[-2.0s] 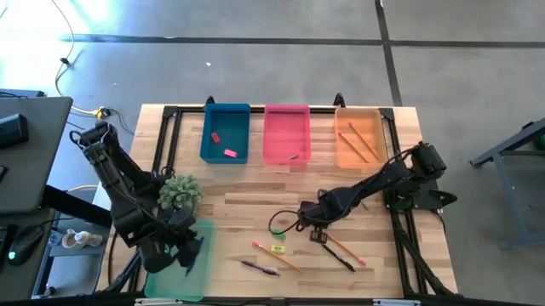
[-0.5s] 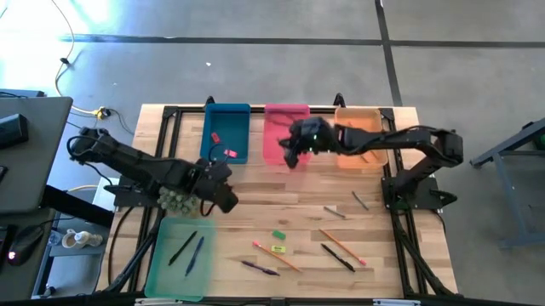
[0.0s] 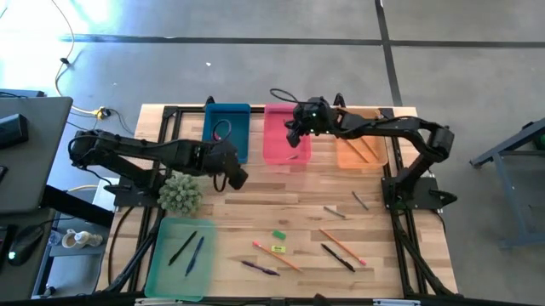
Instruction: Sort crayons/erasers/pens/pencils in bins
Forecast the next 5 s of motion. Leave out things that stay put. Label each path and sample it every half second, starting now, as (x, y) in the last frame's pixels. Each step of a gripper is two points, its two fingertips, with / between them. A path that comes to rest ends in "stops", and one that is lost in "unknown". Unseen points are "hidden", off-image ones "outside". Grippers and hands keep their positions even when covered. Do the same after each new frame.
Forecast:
gray crayon: (287, 125) (287, 139) (289, 145) (291, 150) stops
robot's left gripper: (235, 160)/(240, 165) (233, 151)/(239, 155) (234, 157)/(240, 162) (234, 160)/(241, 166) (239, 172)/(244, 181) (244, 198)/(245, 210) (248, 220)/(246, 233) (255, 230)/(254, 243) (259, 236)/(257, 249) (260, 238)/(257, 250) (258, 244)/(257, 247)
robot's right gripper: (284, 125)/(284, 125) (285, 139)/(285, 139) (288, 146)/(288, 146) (288, 146)/(291, 141) (295, 139)/(299, 134) (295, 161)/(299, 156) (297, 183)/(301, 179) (301, 186)/(306, 182) (302, 187)/(306, 182) (299, 198)/(303, 192) (303, 212)/(305, 205)

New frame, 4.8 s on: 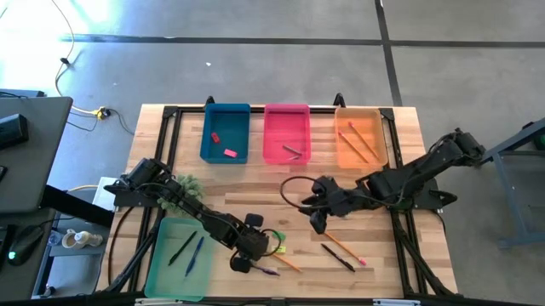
orange pencil: (278, 257) (279, 253) (285, 249) (290, 245) (295, 242) (301, 239) (306, 237) (310, 231) (314, 221) (324, 201) (341, 180)
robot's left gripper: (259, 242)/(257, 249) (257, 247)/(257, 248) (257, 251)/(257, 252) (273, 248)/(273, 249) (280, 238)/(280, 239) (284, 237)/(284, 237) (285, 234)/(285, 237) (278, 226)/(278, 236) (256, 208)/(256, 216) (243, 196)/(243, 204) (226, 197)/(227, 204)
robot's right gripper: (299, 210)/(302, 204) (312, 221)/(314, 213) (320, 233)/(320, 224) (322, 242)/(321, 231) (321, 245)/(320, 233) (324, 241)/(324, 233) (325, 239)/(325, 238) (327, 237)/(327, 237) (331, 230)/(331, 230) (336, 209)/(336, 209) (351, 178)/(351, 178)

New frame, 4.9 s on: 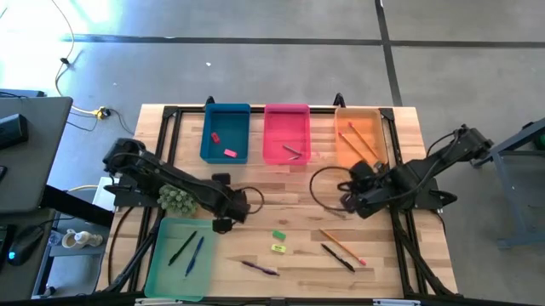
orange pencil: (341, 184) (345, 163) (349, 141) (352, 125) (352, 129) (354, 141) stops
robot's left gripper: (226, 198)/(226, 205) (242, 184)/(244, 191) (256, 163)/(259, 169) (266, 142)/(269, 148) (264, 137)/(268, 142) (263, 136)/(267, 141) (254, 138)/(260, 146) (250, 145)/(255, 155) (240, 172)/(243, 183) (238, 184)/(240, 196) (237, 187)/(239, 199)
robot's right gripper: (348, 184)/(348, 184) (363, 154)/(363, 154) (375, 140)/(375, 140) (369, 131)/(369, 131) (364, 137)/(364, 137) (361, 140)/(362, 138) (361, 138)/(367, 134) (350, 150)/(355, 146) (342, 178)/(347, 172) (339, 201)/(343, 195) (337, 213)/(342, 207)

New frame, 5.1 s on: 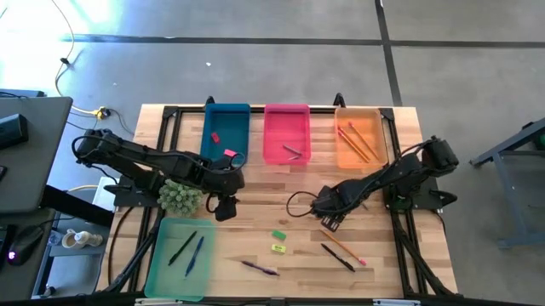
gray crayon: hidden (335, 212) (335, 212) (335, 212) hidden (304, 207) (300, 191) (293, 165) (292, 141) (296, 134) (293, 145)
robot's left gripper: (237, 188)/(239, 200) (237, 190)/(238, 202) (226, 193)/(228, 205) (227, 203)/(229, 214) (239, 207)/(240, 219) (253, 209)/(254, 221) (270, 194)/(272, 205) (271, 179)/(274, 189) (265, 160)/(269, 169) (258, 146)/(265, 155) (255, 146)/(261, 154)
robot's right gripper: (336, 214)/(340, 208) (335, 217)/(338, 212) (336, 213)/(337, 213) (335, 214)/(335, 214) (325, 220)/(325, 220) (311, 216)/(311, 216) (295, 201)/(295, 201) (287, 174)/(287, 174) (293, 137)/(293, 137) (295, 137)/(295, 137) (295, 149)/(295, 149)

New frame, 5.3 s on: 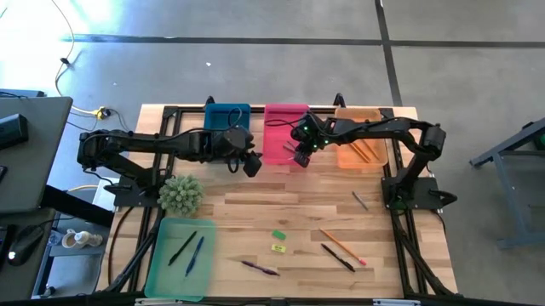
robot's left gripper: (255, 146)/(262, 154) (255, 146)/(262, 154) (252, 153)/(258, 162) (245, 158)/(249, 167) (239, 161)/(243, 171) (239, 174)/(242, 185) (239, 183)/(241, 194) stops
robot's right gripper: (296, 150)/(296, 150) (295, 152)/(297, 148) (298, 149)/(301, 144) (311, 172)/(314, 167) (327, 209)/(331, 204) (344, 236)/(348, 230) (354, 253)/(358, 247) (361, 263)/(364, 256) (361, 264)/(364, 258) (363, 263)/(363, 262) (361, 261)/(361, 261)

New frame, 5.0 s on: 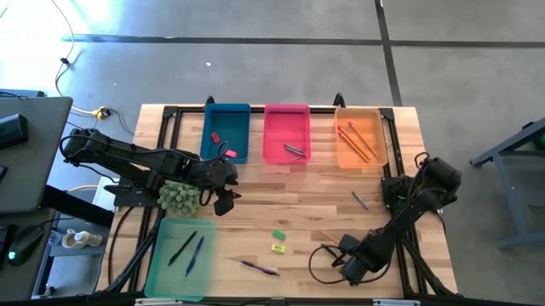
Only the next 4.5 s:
orange pencil: (343, 247) (345, 213) (346, 179) (349, 159) (353, 149) (358, 138) (359, 135) (357, 139) (356, 142) (356, 143)
robot's left gripper: (238, 185)/(240, 196) (238, 179)/(241, 190) (239, 177)/(242, 188) (252, 174)/(255, 186) (265, 163)/(268, 176) (280, 173)/(283, 185) (282, 193)/(283, 205) (278, 203)/(278, 215) (274, 220)/(273, 232) (275, 217)/(273, 229)
robot's right gripper: (361, 261)/(361, 261) (346, 240)/(346, 240) (344, 194)/(344, 194) (355, 150)/(355, 150) (368, 139)/(368, 139) (372, 141)/(372, 141) (369, 149)/(369, 149) (367, 150)/(369, 149) (367, 149)/(372, 145) (368, 143)/(374, 141)

